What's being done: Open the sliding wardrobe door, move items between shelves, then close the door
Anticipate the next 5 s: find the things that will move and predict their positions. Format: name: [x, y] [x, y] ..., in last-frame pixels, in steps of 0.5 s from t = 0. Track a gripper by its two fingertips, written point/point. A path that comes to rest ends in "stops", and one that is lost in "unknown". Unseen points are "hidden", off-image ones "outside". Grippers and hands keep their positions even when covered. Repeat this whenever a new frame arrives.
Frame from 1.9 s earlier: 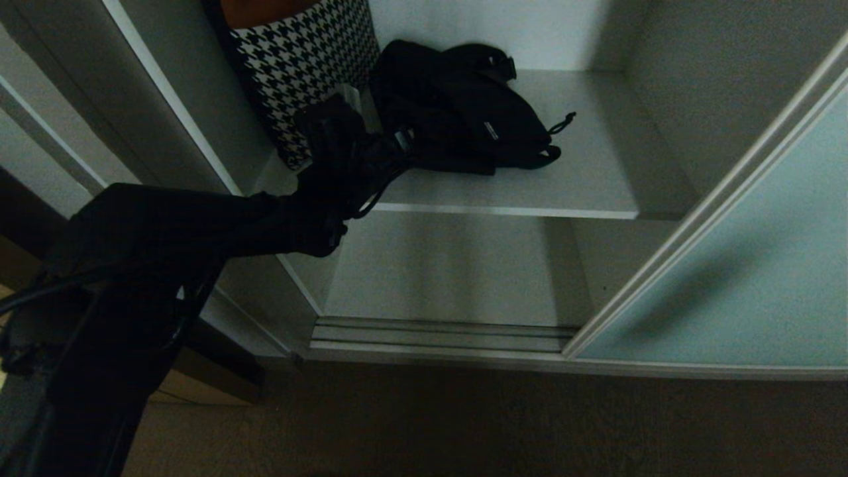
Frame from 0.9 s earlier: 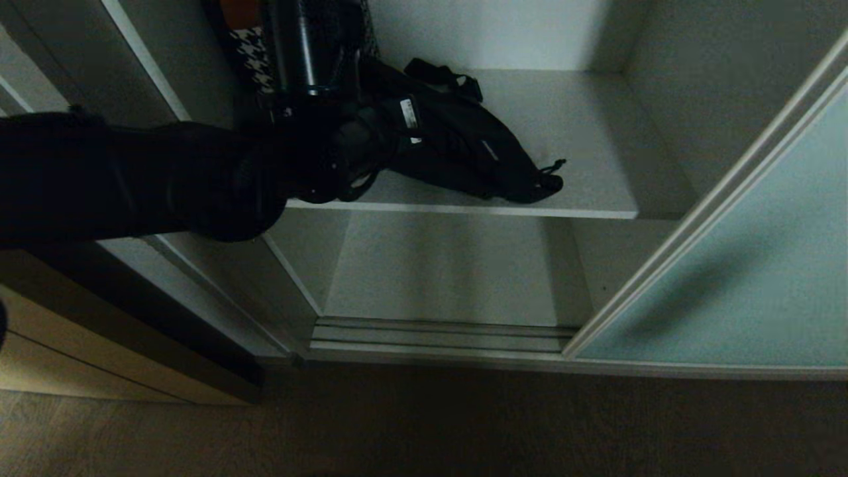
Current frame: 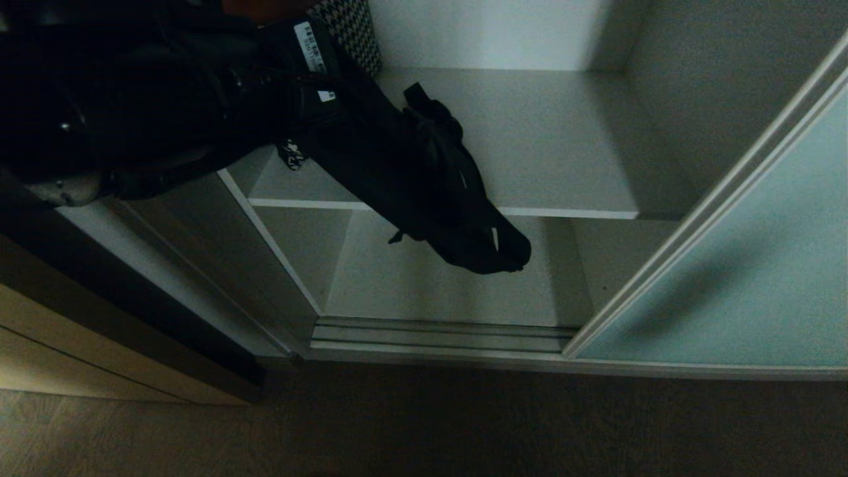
black fabric bag with straps: [392, 162] [365, 188] [309, 209] [235, 226] [193, 233] [168, 237] [164, 253] [160, 280] [168, 300] [175, 320] [189, 330]
robot's left gripper: [299, 57]/[305, 55] [258, 107]/[265, 107] [167, 135]/[175, 134] [79, 171]/[88, 171] [6, 194]/[15, 193] outside/[8, 174] [3, 168]/[11, 167] [19, 174]/[27, 173] [45, 207]/[53, 206] [61, 231]/[69, 230] [91, 232]/[99, 231]

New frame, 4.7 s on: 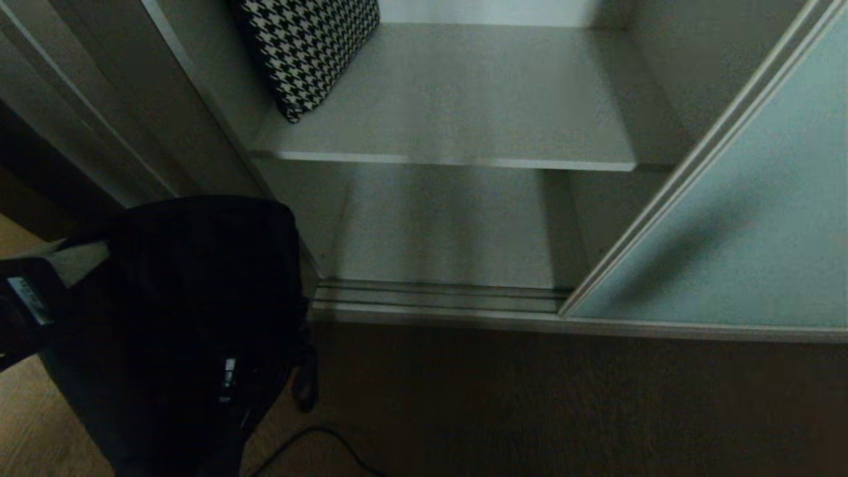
black fabric bag with straps: [179, 330] [199, 330] [219, 330] [255, 341] [297, 370] [360, 372] [383, 366] [396, 358] [399, 341] [408, 309] [414, 282]
robot's left gripper: [68, 231]/[76, 231] [103, 230]/[110, 230] [115, 237]/[122, 237] [164, 262]/[170, 262] [233, 309]/[238, 309] [317, 315]/[321, 314] [359, 305]/[363, 303] [383, 278]/[386, 276] [375, 263]/[378, 261] [370, 218]/[372, 216] [367, 189]/[369, 187]

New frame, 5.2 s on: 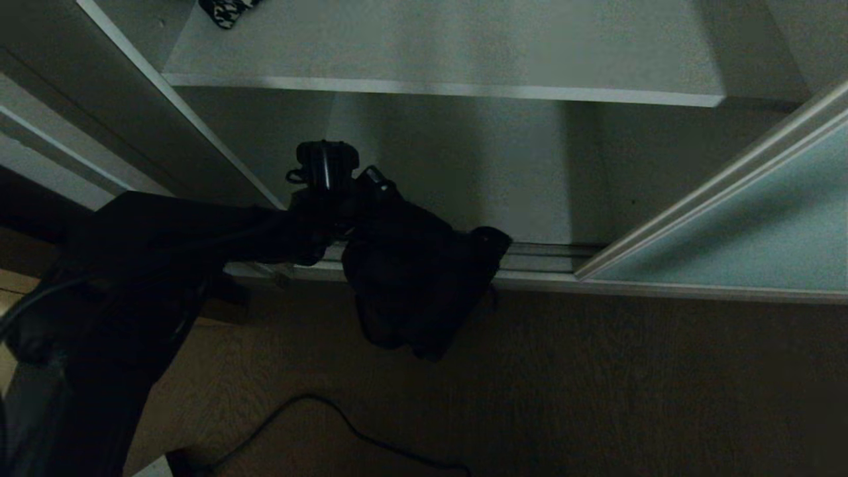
black fabric bag with straps: [415, 274] [380, 243] [367, 224] [359, 200] [351, 186] [355, 193] [359, 200] [360, 203] [360, 204] [362, 213] [364, 224]
robot's left gripper: [366, 180]/[368, 178] [327, 136]/[329, 134] [307, 115]/[310, 113] [286, 95]/[289, 94] [266, 88]/[270, 87] [285, 120]/[288, 119] [297, 135]/[300, 134] [291, 132]/[293, 132] [295, 142]/[298, 142] [297, 148]/[300, 147] [298, 149]/[301, 149]

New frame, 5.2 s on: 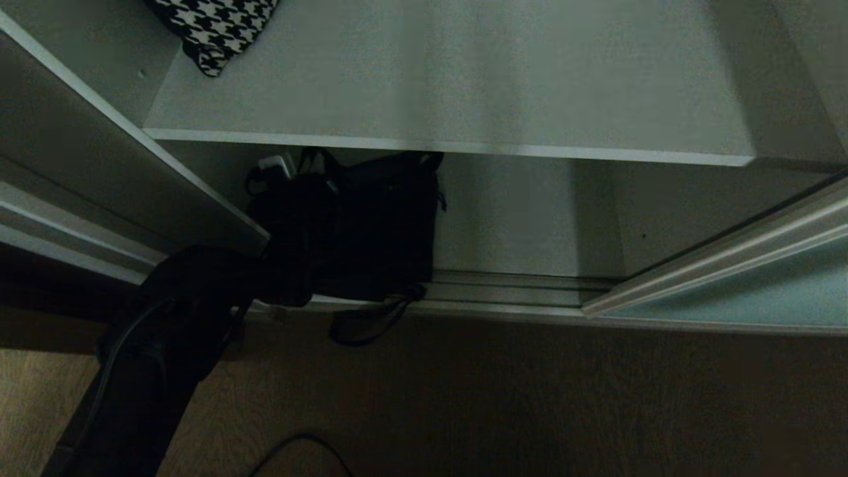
black fabric bag with straps: [364, 228] [358, 205] [356, 189] [359, 193] [361, 196] stops
robot's left gripper: [298, 149]/[300, 148] [279, 116]/[282, 115] [275, 102]/[278, 101] [295, 131]/[298, 130] [299, 137]/[302, 136] [297, 135]/[300, 134] [297, 136]/[300, 135] [291, 138]/[297, 136] [274, 133]/[309, 125] [292, 152]/[337, 143] [316, 162]/[345, 157]

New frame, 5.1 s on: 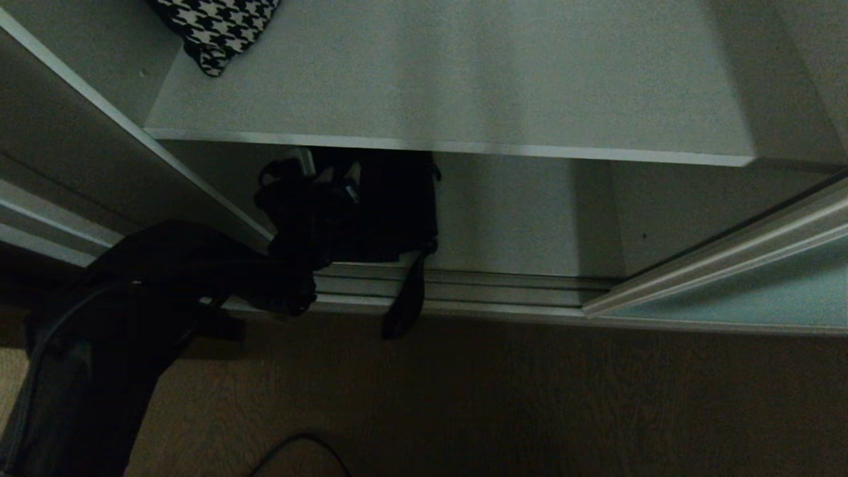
robot's left gripper: [323, 165]/[346, 160] [369, 228]/[370, 227] [397, 304]/[398, 304] [399, 356]/[400, 356] [400, 344]/[401, 344] [389, 322]/[411, 329] [393, 306]/[425, 318] [396, 308]/[431, 320] [393, 310]/[432, 322] [399, 318]/[438, 331] [408, 319]/[432, 326]

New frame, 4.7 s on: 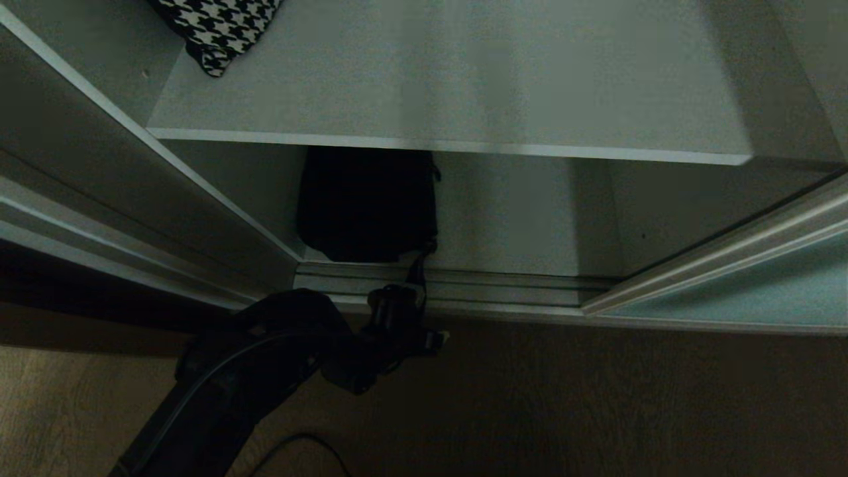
robot's left gripper: [401, 316]/[439, 328] [420, 319]/[421, 319] [425, 287]/[426, 287] [424, 220]/[425, 220] [411, 189]/[412, 189] [380, 192]/[381, 192] [370, 203]/[373, 203] [350, 187]/[379, 187] [324, 162]/[368, 160] [320, 148]/[360, 144] [356, 203]/[357, 203]

